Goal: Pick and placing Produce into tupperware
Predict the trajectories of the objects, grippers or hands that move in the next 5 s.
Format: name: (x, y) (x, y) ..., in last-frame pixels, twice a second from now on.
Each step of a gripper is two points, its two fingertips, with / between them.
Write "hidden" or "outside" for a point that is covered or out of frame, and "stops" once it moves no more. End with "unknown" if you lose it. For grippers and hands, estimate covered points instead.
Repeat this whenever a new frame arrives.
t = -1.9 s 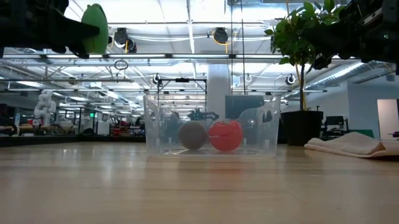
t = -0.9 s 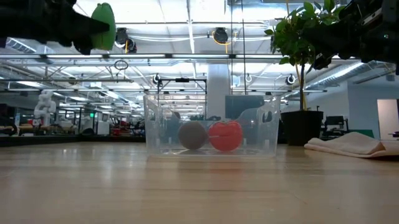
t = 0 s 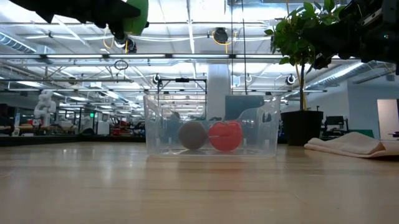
green toy vegetable: (135, 12) (138, 4) hidden hidden (176, 15) (182, 44) (188, 73) (199, 78) (202, 93) (193, 96) (193, 93)
robot's left gripper: (148, 23)/(141, 13) (150, 17)/(144, 7) outside outside (187, 33)/(180, 23) (191, 61)/(182, 52) (192, 89)/(176, 79) (206, 94)/(190, 81) (206, 107)/(191, 94) (197, 112)/(180, 99) (196, 109)/(179, 94)

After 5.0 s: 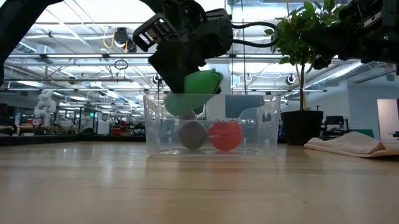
green toy vegetable: (193, 93) (190, 100) (187, 106) (185, 113) (184, 119) (182, 123) (179, 125) (179, 126) (180, 126) (181, 135) (180, 133)
brown toy kiwi: (193, 135) (191, 135) (190, 135) (190, 134) (192, 134) (193, 134) (201, 135) (207, 135) stops
clear plastic container: (212, 126) (210, 126) (208, 126) (206, 126) (204, 125) (203, 125) stops
robot's left gripper: (196, 109)/(179, 94) (188, 124)/(174, 115) (187, 124)/(172, 116) (188, 130)/(169, 123) (190, 137)/(168, 135) (190, 136)/(166, 135) (191, 137)/(166, 137) (193, 137)/(167, 138) (192, 137)/(166, 138) (195, 137)/(164, 138) (195, 134)/(167, 136)

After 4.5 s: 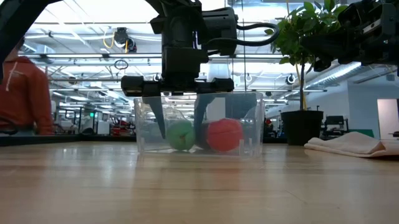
robot's left gripper: (195, 137)/(164, 138) (195, 134)/(167, 136) (191, 130)/(162, 131) (194, 129)/(161, 129) (197, 130)/(162, 131) (206, 107)/(180, 109) (192, 108)/(191, 108) (188, 87)/(187, 87) (173, 28)/(173, 28) (167, 23)/(167, 23) outside

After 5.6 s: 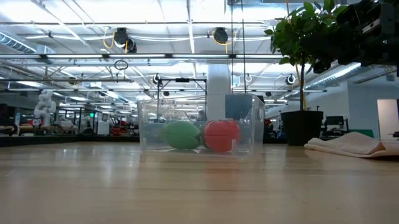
robot's left gripper: outside outside outside outside (96, 14)/(96, 14) (93, 39)/(93, 39) (93, 43)/(93, 43) (99, 65)/(99, 65) (100, 76)/(100, 76) (99, 74)/(99, 74) (100, 72)/(100, 72)
robot's right gripper: (300, 50)/(300, 50) (300, 50)/(300, 50) (300, 50)/(300, 50) (300, 50)/(300, 50) (300, 50)/(300, 50) (295, 50)/(295, 50) (292, 58)/(292, 58) (292, 65)/(292, 65) (292, 64)/(292, 64) stops

